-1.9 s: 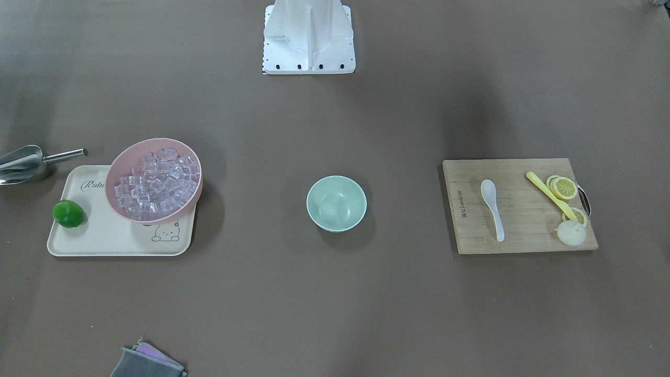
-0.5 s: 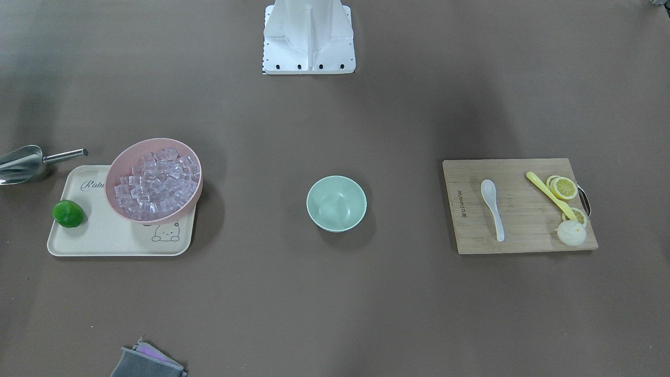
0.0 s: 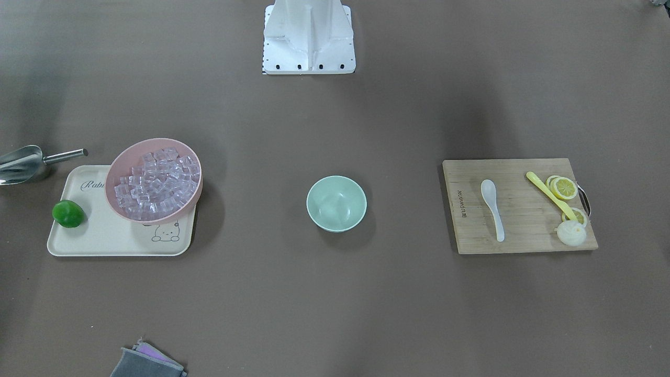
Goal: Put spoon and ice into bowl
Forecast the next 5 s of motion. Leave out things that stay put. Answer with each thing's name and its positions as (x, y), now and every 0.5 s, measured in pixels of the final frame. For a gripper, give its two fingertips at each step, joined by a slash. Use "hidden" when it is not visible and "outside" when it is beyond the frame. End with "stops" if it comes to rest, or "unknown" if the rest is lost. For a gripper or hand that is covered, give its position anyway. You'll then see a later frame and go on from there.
white spoon: (492, 207) (492, 207) (492, 207) (492, 207) (492, 207) (492, 207) (488, 207) (473, 207) (425, 204) (377, 201) (359, 206)
robot's left gripper: outside outside/(643, 172) (580, 207)/(542, 194) (531, 217)/(495, 212) (518, 220)/(485, 216) (504, 218)/(483, 215) (493, 217)/(487, 216) (477, 217)/(472, 216) (417, 215)/(411, 215) (369, 208)/(364, 209) (362, 202)/(347, 205)
robot's right gripper: outside outside (83, 172)/(32, 194) (122, 174)/(71, 187) (137, 174)/(87, 185) (139, 173)/(89, 185) (140, 173)/(91, 184) (143, 174)/(94, 186) (156, 177)/(110, 184) (176, 179)/(132, 181) (183, 180)/(140, 180)

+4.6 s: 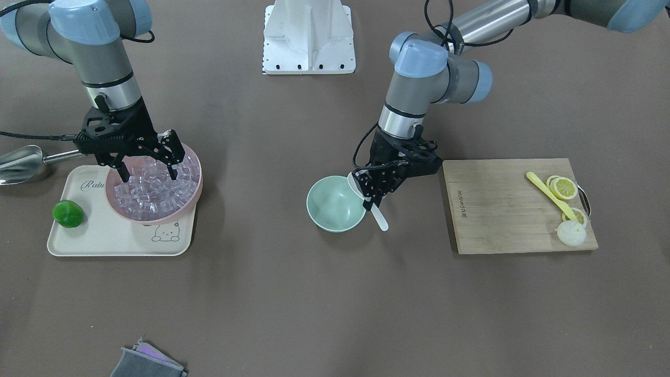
white spoon: (367, 200) (357, 207) (346, 215) stops
clear ice cube: (176, 172) (176, 172) (176, 172) (176, 172) (176, 172) (175, 171) (175, 170) (176, 170) (212, 170) (250, 171) (287, 172)
robot's left gripper: (366, 207)/(361, 208) (363, 199)/(341, 203) (399, 182)/(362, 180) (449, 183)/(411, 176) (452, 184)/(415, 177) (453, 184)/(415, 178) (453, 184)/(415, 178) (452, 183)/(414, 177) (478, 184)/(439, 176) (591, 198)/(545, 183) outside
robot's right gripper: (178, 180)/(135, 181) (183, 180)/(140, 180) (179, 179)/(136, 179) (178, 177)/(139, 174) (181, 176)/(156, 172) (183, 174)/(166, 171) (184, 173)/(169, 171) (184, 173)/(172, 171) (196, 177)/(183, 176) (248, 172)/(235, 173) (295, 172)/(282, 174)

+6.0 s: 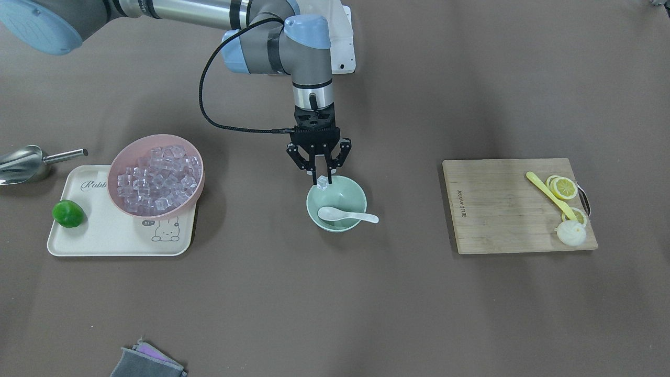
clear ice cube: (322, 182) (347, 205) stops
robot's right gripper: (329, 184)/(316, 185) (335, 185)/(315, 186) (341, 184)/(303, 187) (295, 208)/(254, 210) (189, 211)/(143, 217) (43, 192)/outside outside outside outside outside outside

